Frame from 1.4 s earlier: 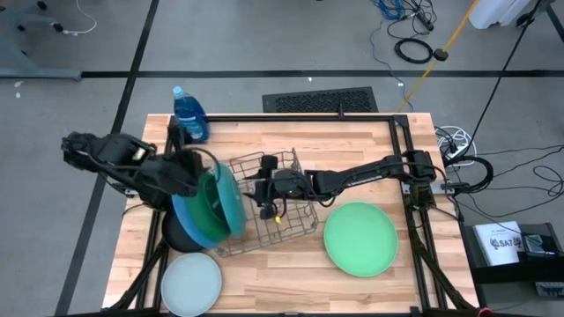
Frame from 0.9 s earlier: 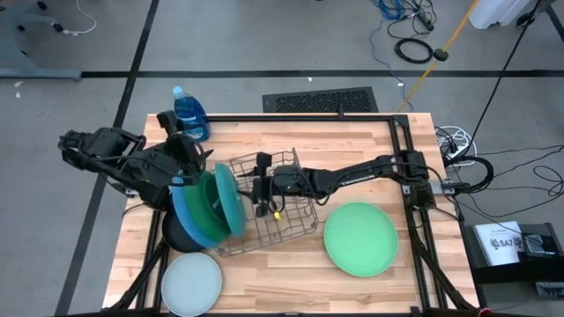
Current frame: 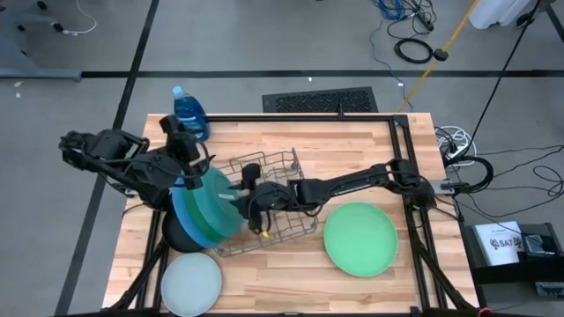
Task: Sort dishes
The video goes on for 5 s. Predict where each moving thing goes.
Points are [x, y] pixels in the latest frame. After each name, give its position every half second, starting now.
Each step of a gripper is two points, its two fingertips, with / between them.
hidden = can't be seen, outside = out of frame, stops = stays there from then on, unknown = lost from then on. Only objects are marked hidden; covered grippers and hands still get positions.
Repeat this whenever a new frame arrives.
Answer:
light green plate: [360, 239] [360, 239] [360, 239] [360, 239] [360, 239] [360, 232] [360, 224] [360, 216] [336, 211] [317, 231] [301, 240]
robot's left gripper: [206, 131]/[215, 154] [217, 137]/[225, 160] [222, 135]/[231, 159] [225, 137]/[232, 161] [225, 138]/[232, 162] [225, 138]/[232, 162] [228, 140]/[236, 165] [250, 162]/[254, 186] [265, 178]/[264, 203] [262, 202]/[253, 228] [267, 220]/[258, 238]
robot's right gripper: [230, 199]/[229, 186] [295, 212]/[292, 198] [328, 246]/[328, 232] [324, 257]/[327, 244] [327, 266]/[331, 255] [332, 257]/[336, 248] [341, 250]/[342, 250] [350, 250]/[350, 250] [355, 254]/[355, 254] [352, 277]/[352, 277] [340, 269]/[340, 269]

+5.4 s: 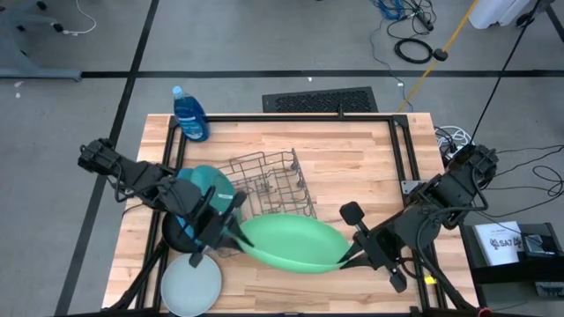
light green plate: [294, 243] [287, 229] [271, 180] [256, 168] [252, 174] [251, 178] [246, 185] [241, 189] [238, 189] [236, 187] [234, 186]
teal plate: [217, 201] [217, 201] [217, 201] [217, 201] [217, 201] [217, 201] [217, 201] [215, 199] [213, 197] [213, 192] [213, 186]
dark green plate: [208, 205] [208, 205] [208, 205] [208, 205] [208, 205] [208, 205] [208, 205] [207, 204] [205, 202] [203, 196] [201, 188]
blue plate: [197, 208] [197, 208] [197, 208] [197, 208] [197, 208] [197, 208] [197, 208] [196, 207] [194, 204] [192, 198] [190, 189]
wire dish rack: [256, 203] [256, 203] [256, 203] [256, 203] [256, 203] [256, 203] [256, 203] [254, 202] [253, 200] [251, 197] [248, 191]
robot's left gripper: [257, 241]/[255, 244] [251, 248]/[250, 249] [261, 215]/[261, 215] [256, 189]/[256, 190] [254, 191]/[255, 191] [252, 192]/[252, 192] [247, 202]/[248, 202] [239, 202]/[239, 202] [237, 201]/[238, 201] [237, 200]/[237, 200] [237, 191]/[237, 191]
robot's right gripper: [337, 266]/[336, 265] [334, 251]/[326, 229] [355, 190]/[358, 166] [342, 206]/[343, 183] [330, 216]/[332, 195] [320, 206]/[325, 187] [317, 204]/[323, 186] [312, 207]/[318, 188] [301, 207]/[307, 190] [299, 196]/[307, 181] [299, 196]/[307, 181]

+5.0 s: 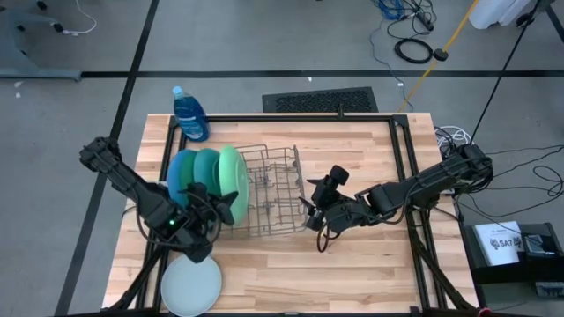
light green plate: [234, 186] [234, 184] [233, 183] [229, 184] [222, 185] [224, 185] stops
robot's left gripper: [237, 191]/[237, 191] [237, 187]/[238, 188] [235, 187]/[240, 189] [227, 180]/[236, 183] [225, 170]/[233, 175] [234, 170]/[240, 179] [233, 232]/[231, 248] [229, 245]/[227, 261] [230, 243]/[228, 259] [231, 241]/[229, 258] [227, 244]/[226, 261]
robot's right gripper: [299, 196]/[307, 181] [299, 196]/[307, 180] [299, 196]/[307, 180] [299, 196]/[307, 181] [299, 196]/[307, 181] [294, 215]/[298, 197] [294, 231]/[295, 212] [292, 192]/[301, 178] [290, 180]/[300, 171] [295, 177]/[296, 176] [298, 178]/[298, 178]

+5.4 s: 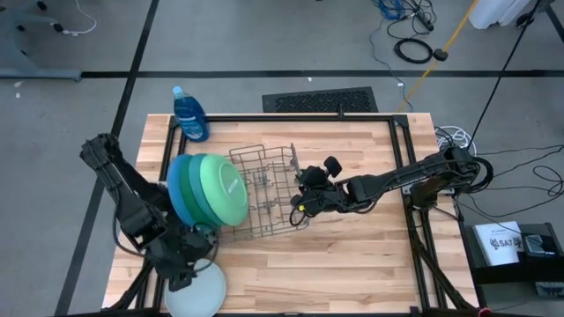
robot's left gripper: [197, 261]/[197, 276] [190, 275]/[191, 290] [186, 270]/[189, 285] [190, 267]/[192, 282] [196, 276]/[198, 291] [194, 280]/[195, 296] [199, 285]/[201, 300] [205, 293]/[208, 307] [214, 296]/[216, 311] [216, 299]/[218, 314] [220, 294]/[222, 309]
robot's right gripper: [297, 178]/[301, 173] [296, 176]/[304, 165] [285, 208]/[287, 194] [277, 281]/[270, 270] [247, 306]/[237, 297] [232, 308]/[223, 300] [226, 302]/[219, 295] [229, 303]/[222, 297] [226, 299]/[219, 293] stops

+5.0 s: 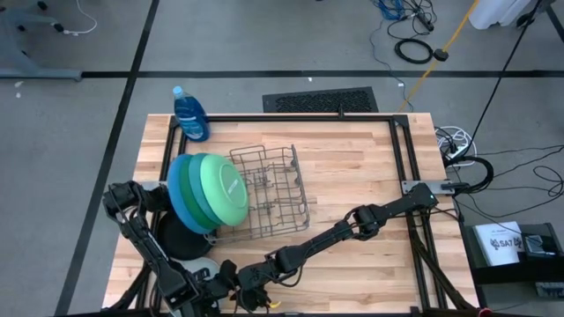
pale blue plate: [194, 286] [197, 285] [199, 286] [205, 288] [211, 288] [215, 287] [219, 287] [224, 284] [228, 277] [234, 258] [255, 230]
robot's left gripper: [220, 294]/[222, 309] [226, 292]/[228, 307] [231, 292]/[233, 307] [238, 293]/[240, 308] [239, 294]/[239, 309] [236, 297]/[237, 313] [235, 292]/[234, 308] [236, 280]/[233, 298] [230, 253]/[228, 273] [206, 235]/[211, 255] [201, 232]/[207, 251]
robot's right gripper: [227, 298]/[220, 292] [231, 296]/[223, 291] [233, 292]/[227, 289] [240, 293]/[234, 289] [241, 292]/[235, 287] [240, 290]/[240, 290] [245, 297]/[245, 297] [247, 301]/[246, 301] [251, 294]/[251, 294] [269, 278]/[268, 278] [286, 244]/[285, 244]

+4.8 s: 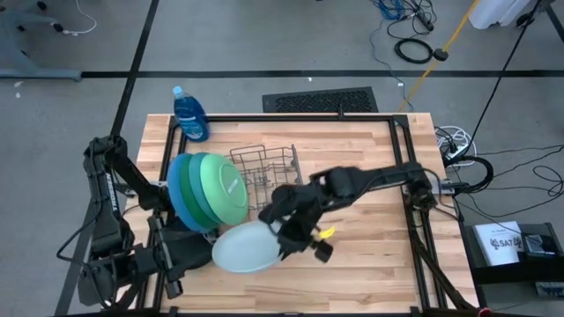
pale blue plate: [250, 247] [262, 205] [262, 205] [250, 215] [239, 229] stops
robot's left gripper: [200, 232]/[206, 252] [204, 227]/[212, 246] [204, 222]/[212, 241] [202, 217]/[210, 236] [204, 214]/[212, 232] stops
robot's right gripper: [281, 261]/[281, 260] [289, 220]/[289, 220] [290, 218]/[290, 218] [277, 233]/[276, 232] [277, 240]/[277, 239] [277, 239]/[277, 239] [277, 240]/[277, 240] [277, 240]/[277, 240] [273, 239]/[273, 239] stops

